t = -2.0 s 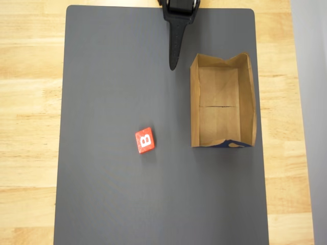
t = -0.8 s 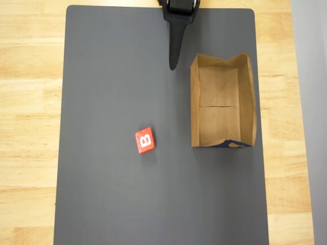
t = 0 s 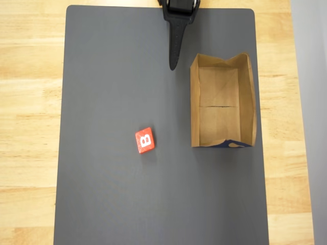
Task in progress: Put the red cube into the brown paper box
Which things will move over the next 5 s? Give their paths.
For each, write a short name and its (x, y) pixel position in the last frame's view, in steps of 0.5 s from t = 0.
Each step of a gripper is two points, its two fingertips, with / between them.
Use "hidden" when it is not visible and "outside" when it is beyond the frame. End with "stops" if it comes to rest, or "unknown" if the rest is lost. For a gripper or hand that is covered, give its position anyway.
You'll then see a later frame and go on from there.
black robot gripper: (172, 70)/(172, 67) (172, 70)/(172, 67) (172, 70)/(172, 67) (172, 70)/(172, 67) (172, 70)/(172, 67) (172, 70)/(172, 67) (173, 70)/(173, 67) (174, 70)/(174, 67) (170, 78)/(170, 75) (158, 98)/(159, 94) (144, 136)/(145, 132)

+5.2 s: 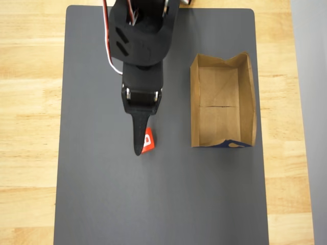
red cube: (145, 140) (145, 140) hidden hidden hidden hidden (140, 155) (158, 139) (188, 116) (211, 99) (215, 119)
black robot gripper: (138, 155)/(139, 151) (134, 165)/(134, 146) (143, 169)/(137, 141) (149, 170)/(140, 136) (150, 161)/(143, 134) (148, 159)/(144, 137) (143, 168)/(141, 145) (162, 157)/(155, 134) (196, 133)/(181, 115) (220, 114)/(202, 99) (232, 115)/(208, 91)

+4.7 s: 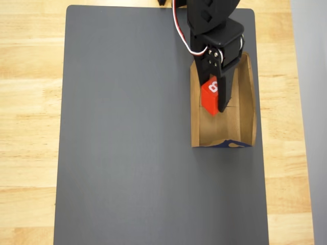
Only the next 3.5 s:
red cube: (214, 96) (216, 134) (216, 138) stops
black robot gripper: (221, 112)/(205, 94) (239, 116)/(211, 89) (227, 121)/(196, 93) (181, 92)/(175, 84) (164, 71)/(164, 69) (165, 70)/(165, 67) (170, 70)/(170, 67) (170, 69)/(170, 66)

